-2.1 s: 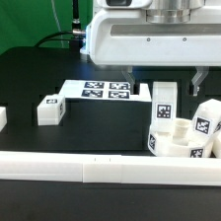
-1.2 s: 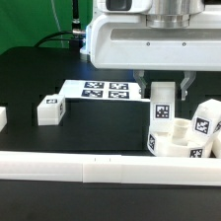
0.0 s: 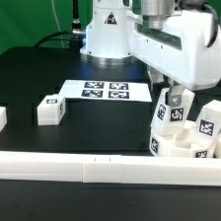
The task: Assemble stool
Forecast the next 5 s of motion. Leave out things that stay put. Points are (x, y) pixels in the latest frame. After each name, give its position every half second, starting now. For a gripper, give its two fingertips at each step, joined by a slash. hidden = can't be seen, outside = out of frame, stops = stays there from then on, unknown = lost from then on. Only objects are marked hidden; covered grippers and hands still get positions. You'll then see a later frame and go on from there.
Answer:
white stool leg: (172, 113) (175, 115) (178, 117) (175, 118) stops
gripper: (161, 96)/(171, 103) (167, 97)/(168, 105) (179, 99)/(168, 104) (186, 93)/(168, 102) (184, 84)/(175, 92) (172, 86)/(193, 92) (164, 87)/(198, 91) (159, 94)/(207, 95) (156, 98)/(201, 94) (156, 101)/(192, 94) (155, 109)/(184, 100)

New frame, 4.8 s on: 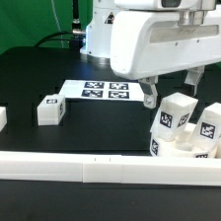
white stool leg: (174, 118) (174, 118) (173, 118) (172, 118) (170, 118) (168, 119) (167, 119) (169, 118) (171, 118) (174, 117) (174, 117)
white stool leg: (209, 128) (209, 128) (209, 128) (209, 127) (210, 126) (211, 125) (212, 124) (212, 122) (211, 119) (210, 116) (210, 116)
gripper: (156, 106)/(185, 97) (157, 112)/(185, 103) (163, 110)/(179, 105) (160, 109)/(181, 107) (158, 107)/(182, 109) (161, 107)/(182, 111) (165, 106)/(181, 111) (176, 107)/(178, 112) (180, 107)/(172, 113) (189, 92)/(174, 100) (191, 79)/(184, 87)

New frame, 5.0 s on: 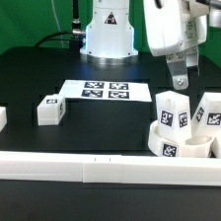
white stool leg: (210, 116) (210, 116) (210, 116) (210, 116) (210, 116) (210, 116) (210, 116) (210, 116) (209, 116) (207, 117) (205, 114)
gripper: (191, 79)/(184, 87) (180, 82)/(207, 91) (173, 85)/(212, 90) (164, 89)/(213, 90) (160, 90)/(206, 89) (164, 99)/(199, 94) (164, 106)/(196, 99) (161, 110)/(192, 103) (168, 108)/(185, 105) (166, 107)/(187, 106) (167, 106)/(191, 109)

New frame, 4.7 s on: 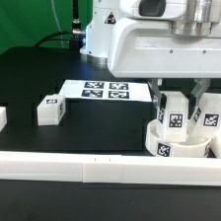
white stool leg: (173, 118) (181, 119) (190, 120) (195, 120) (201, 121) (203, 120) (205, 120) stops
white stool leg: (207, 117) (204, 112) (200, 107) (198, 106) (192, 106) (186, 106) (180, 105) (177, 105) stops
gripper: (165, 107)/(187, 107) (169, 106)/(192, 109) (185, 105)/(203, 111) (188, 105)/(201, 111) (198, 106)/(201, 112) (213, 106)/(205, 110) (217, 106)/(207, 109) (204, 88)/(189, 90) (197, 84)/(183, 85) (151, 89)/(147, 88) (125, 92)/(129, 92)

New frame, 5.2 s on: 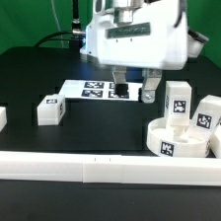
gripper: (124, 95)/(143, 100) (113, 94)/(149, 99) (62, 96)/(104, 102) (46, 95)/(88, 101) (19, 99)/(59, 103) (25, 100)/(64, 103) (36, 105)/(74, 105) (30, 107)/(67, 110) (30, 107)/(66, 111) (33, 104)/(68, 107) (32, 109)/(66, 112)

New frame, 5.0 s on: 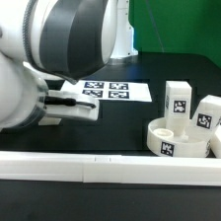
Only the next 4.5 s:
white stool leg: (53, 109) (51, 109) (70, 89) (80, 83) (93, 80) (111, 82) (132, 88) (163, 90) (167, 91) (171, 90)
gripper: (32, 109)/(66, 112) (39, 112)/(57, 114) (64, 84)/(82, 89) (64, 85)/(83, 90) (83, 73)/(102, 77) (100, 76)/(120, 79) (124, 76)/(146, 78) (152, 74)/(176, 73) (158, 76)/(182, 75) (161, 75)/(184, 74)

